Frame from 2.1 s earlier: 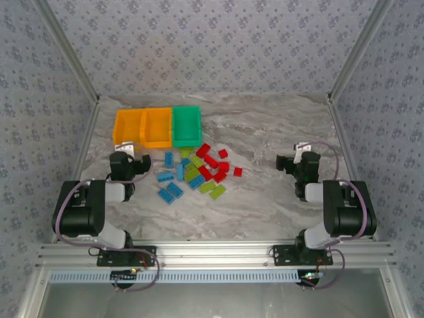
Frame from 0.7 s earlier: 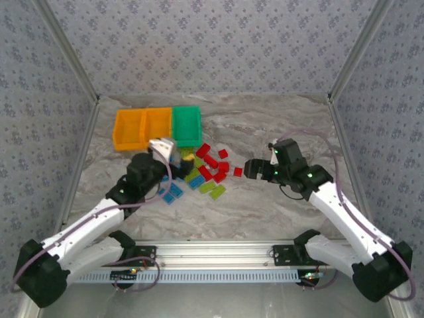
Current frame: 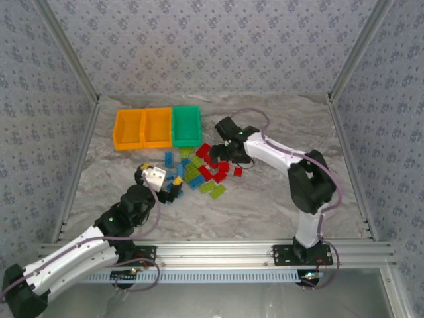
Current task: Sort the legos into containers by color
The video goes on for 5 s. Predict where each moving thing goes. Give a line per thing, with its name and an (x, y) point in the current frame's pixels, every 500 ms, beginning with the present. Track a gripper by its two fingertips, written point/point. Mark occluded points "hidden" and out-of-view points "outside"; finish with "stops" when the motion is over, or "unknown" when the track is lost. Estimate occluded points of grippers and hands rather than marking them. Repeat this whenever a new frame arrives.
small red lego brick: hidden (223, 154) hidden hidden hidden hidden (192, 131) stops
robot's left gripper: (155, 167)/(178, 177) (149, 168)/(174, 177) (149, 168)/(174, 177) (136, 170)/(162, 172) (135, 170)/(161, 171) (138, 160)/(161, 158) (158, 159)/(174, 157) (165, 159)/(171, 159) (154, 144)/(159, 143) (121, 130)/(128, 126) (125, 128)/(137, 122)
robot's right gripper: (216, 159)/(239, 159) (218, 152)/(234, 154) (220, 152)/(227, 152) (188, 120)/(195, 119) (179, 121)/(191, 118) (200, 154)/(219, 145) (216, 198)/(238, 185) (219, 194)/(242, 181) (220, 191)/(243, 179) (221, 189)/(244, 179) (221, 187)/(245, 179)

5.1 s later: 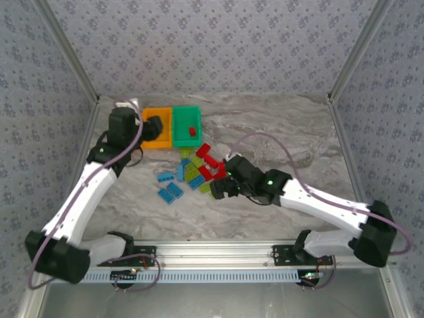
long green lego brick: (217, 192) (217, 192) hidden hidden (177, 139) (171, 136) (164, 132) (161, 130) stops
robot's left gripper: (142, 124)/(156, 120) (157, 162)/(177, 176) (163, 174)/(181, 191) (164, 174)/(181, 192) (153, 166)/(173, 182) (122, 157)/(148, 163) (116, 158)/(143, 161) (127, 161)/(152, 160) (148, 171)/(170, 164) (155, 176)/(173, 171) (157, 177)/(170, 173)
robot's right gripper: (215, 186)/(239, 179) (210, 194)/(233, 189) (210, 197)/(226, 190) (211, 193)/(223, 188) (182, 154)/(193, 148) (159, 124)/(169, 120) (158, 130)/(173, 123) (191, 147)/(209, 136) (222, 187)/(242, 177) (228, 182)/(250, 172) (226, 184)/(247, 174)

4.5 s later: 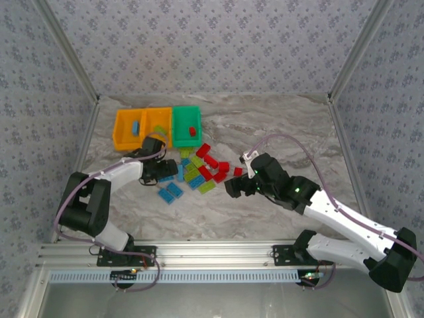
long blue lego brick: (166, 177) (161, 172) hidden hidden hidden hidden (131, 133) stops
small red lego brick: (238, 172) (238, 172) hidden hidden hidden hidden hidden hidden (184, 135) (181, 133) (181, 133)
robot's left gripper: (155, 176)/(173, 170) (157, 177)/(170, 173) (124, 131)/(135, 122) (122, 126)/(135, 114) (158, 123)/(176, 120) (185, 174)/(199, 198) (178, 173)/(191, 199) (148, 158)/(171, 177) (142, 158)/(166, 174) (147, 160)/(173, 168) (170, 170)/(186, 170)
robot's right gripper: (228, 182)/(250, 172) (226, 183)/(248, 174) (219, 185)/(240, 174) (222, 184)/(243, 173) (237, 169)/(261, 169) (232, 168)/(249, 170) (240, 167)/(245, 168) (196, 134)/(202, 133) (183, 127)/(194, 124) (197, 139)/(212, 133) (217, 184)/(234, 173)

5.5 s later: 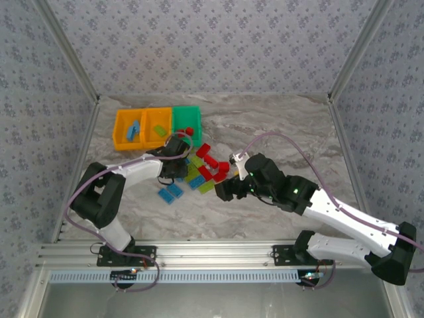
long blue lego brick: (180, 172) hidden hidden (131, 121) stops
red lego brick: (224, 167) (224, 167) (224, 167) (224, 167) (224, 167) hidden hidden hidden hidden (191, 123) (191, 123)
robot's left gripper: (176, 172)/(182, 171) (158, 150)/(163, 150) (124, 116)/(128, 114) (123, 117)/(133, 111) (170, 135)/(187, 139) (165, 168)/(183, 187) (168, 171)/(184, 191) (144, 161)/(167, 171) (137, 162)/(162, 168) (138, 161)/(163, 163) (166, 158)/(184, 157)
robot's right gripper: (217, 185)/(234, 175) (211, 185)/(229, 173) (212, 183)/(231, 173) (221, 182)/(243, 173) (227, 170)/(250, 168) (217, 167)/(231, 166) (222, 164)/(231, 164) (186, 133)/(195, 130) (181, 118)/(194, 113) (206, 139)/(227, 128) (231, 183)/(252, 169)

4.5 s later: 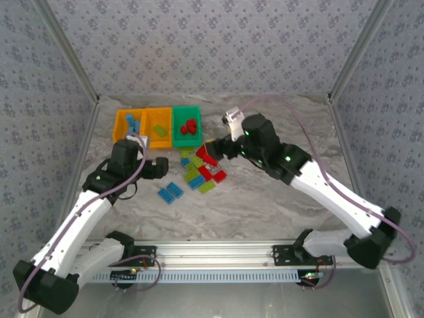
small green lego brick: (185, 154) hidden hidden hidden hidden hidden hidden (156, 136) (156, 136) hidden (156, 136)
small blue lego brick: (185, 162) (185, 162) (185, 163) (182, 166) (180, 169) (180, 169) (180, 169) hidden hidden hidden hidden
robot's left gripper: (139, 161)/(164, 162) (167, 157)/(184, 157) (179, 154)/(189, 154) (179, 156)/(185, 156) (156, 119)/(162, 117) (154, 123)/(165, 120) (172, 158)/(183, 159) (173, 169)/(184, 169) (174, 169)/(182, 169) (165, 150)/(172, 149) (128, 122)/(137, 117)
robot's right gripper: (208, 142)/(228, 131) (232, 183)/(253, 169) (235, 183)/(257, 170) (235, 181)/(257, 168) (233, 178)/(256, 167) (237, 180)/(259, 169) (229, 181)/(251, 172) (232, 180)/(254, 171) (231, 180)/(254, 172) (224, 180)/(246, 172) (224, 178)/(245, 170)

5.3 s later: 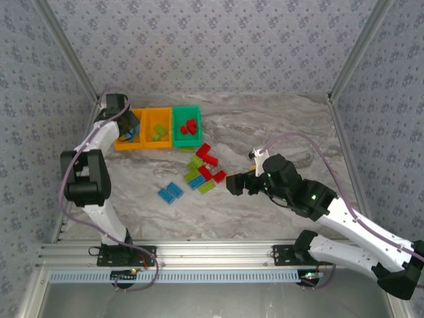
red lego brick: (219, 176) (219, 176) (219, 176) (222, 179) (233, 180) hidden (181, 123) stops
robot's left gripper: (122, 128)/(132, 121) (165, 134)/(181, 138) (173, 172)/(188, 194) (169, 174)/(184, 197) (164, 170)/(181, 192) (135, 159)/(161, 169) (131, 158)/(157, 167) (130, 159)/(157, 166) (152, 189)/(173, 183) (155, 203)/(174, 195) (155, 204)/(167, 198)
robot's right gripper: (228, 177)/(250, 169) (223, 170)/(245, 167) (215, 170)/(232, 175) (220, 175)/(231, 179) (224, 164)/(231, 167) (183, 123)/(190, 122) (174, 111)/(189, 109) (186, 133)/(207, 123) (218, 176)/(240, 163) stops

